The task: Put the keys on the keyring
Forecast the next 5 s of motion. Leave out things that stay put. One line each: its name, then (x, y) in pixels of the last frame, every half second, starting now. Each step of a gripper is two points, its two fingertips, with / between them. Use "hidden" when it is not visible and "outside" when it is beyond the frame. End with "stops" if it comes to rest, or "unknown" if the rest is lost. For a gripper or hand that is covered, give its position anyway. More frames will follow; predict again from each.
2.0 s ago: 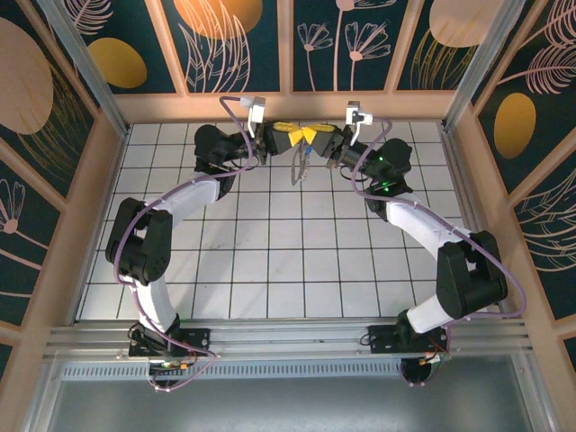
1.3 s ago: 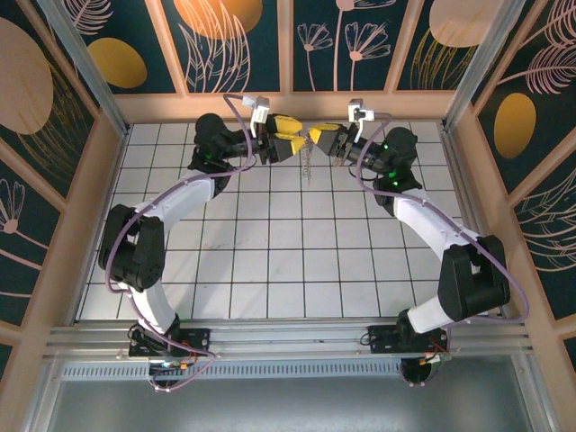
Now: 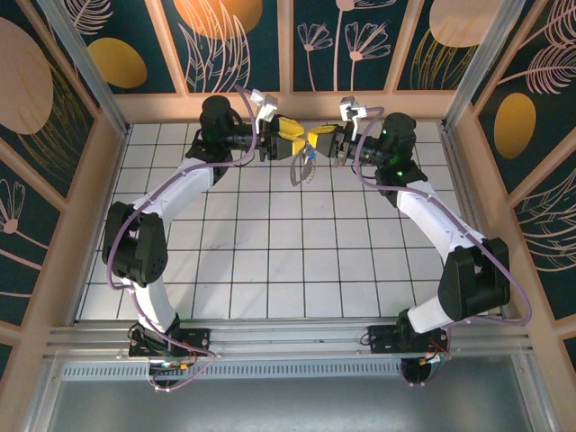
metal keyring holder plate: (302, 164) (302, 165) (303, 166) (304, 166) (299, 163) (291, 159) (287, 167) (285, 174) (289, 171) (292, 169) (300, 166)
robot's left gripper: (303, 131)/(304, 142) (306, 132)/(306, 141) (306, 137)/(306, 137) (307, 140)/(307, 140) (305, 140)/(305, 140) (306, 141)/(306, 141) (304, 137)/(304, 137) (305, 139)/(305, 139) (295, 125)/(300, 141) (287, 126)/(297, 140) (278, 126)/(291, 144)
robot's right gripper: (309, 135)/(309, 134) (309, 135)/(309, 134) (309, 134)/(309, 134) (325, 141)/(333, 134) (302, 162)/(313, 154) (302, 155)/(309, 149) (304, 161)/(306, 159) (301, 164)/(302, 163) (306, 161)/(307, 161) (309, 160)/(310, 160) (316, 159)/(317, 158)

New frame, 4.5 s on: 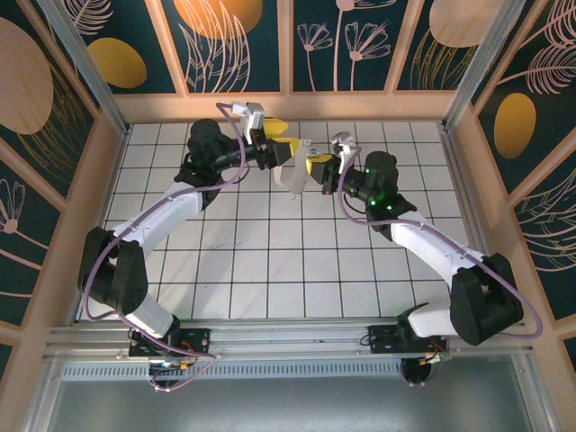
metal keyring holder plate: (292, 169) (300, 166) (301, 170) (297, 171) (297, 171) (298, 170) (298, 165) (297, 159) (300, 156) stops
robot's left gripper: (287, 126)/(297, 140) (278, 126)/(291, 145) (291, 127)/(297, 149) (296, 134)/(300, 152) (304, 144)/(305, 153) (305, 154)/(305, 154) (303, 150)/(303, 150) (301, 142)/(301, 142) (305, 141)/(305, 141) stops

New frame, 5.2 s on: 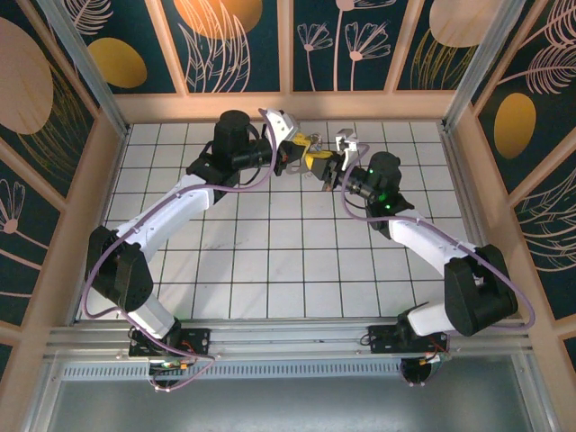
key with blue tag: (317, 149) (319, 151) (322, 152) (323, 150) (323, 147) (324, 146) (324, 145) (324, 143) (322, 139) stops
robot's right gripper: (308, 156)/(308, 156) (310, 159)/(310, 159) (318, 159)/(318, 159) (312, 153)/(312, 153) (315, 153)/(315, 153) (320, 151)/(320, 151) (314, 154)/(314, 154) (322, 152)/(322, 152) (323, 148)/(323, 148) (315, 144)/(315, 144) (320, 141)/(320, 141)

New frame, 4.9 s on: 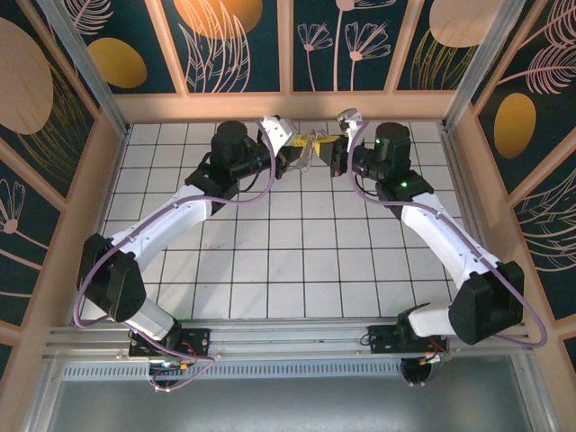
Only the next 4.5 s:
metal keyring holder plate: (302, 151) (308, 153) (324, 157) (315, 154) (322, 155) (307, 165) (298, 183) (298, 189) stops
key with blue tag: (321, 135) (326, 135) (334, 132) (333, 133) (317, 145) (307, 158) hidden (296, 219) stops
robot's left gripper: (305, 141)/(305, 141) (307, 142)/(307, 142) (300, 133)/(311, 149) (278, 128)/(301, 148) (258, 122)/(288, 138) (258, 122)/(288, 138) (260, 125)/(290, 140) (264, 128)/(294, 144) (219, 140)/(256, 148) (150, 184)/(186, 177)
robot's right gripper: (317, 143)/(317, 143) (323, 143)/(323, 143) (330, 138)/(330, 138) (329, 140)/(329, 140) (319, 134)/(319, 134) (305, 187)/(305, 187) (304, 205)/(304, 205) (295, 210)/(311, 207) (347, 165)/(375, 169) (386, 176)/(417, 184)

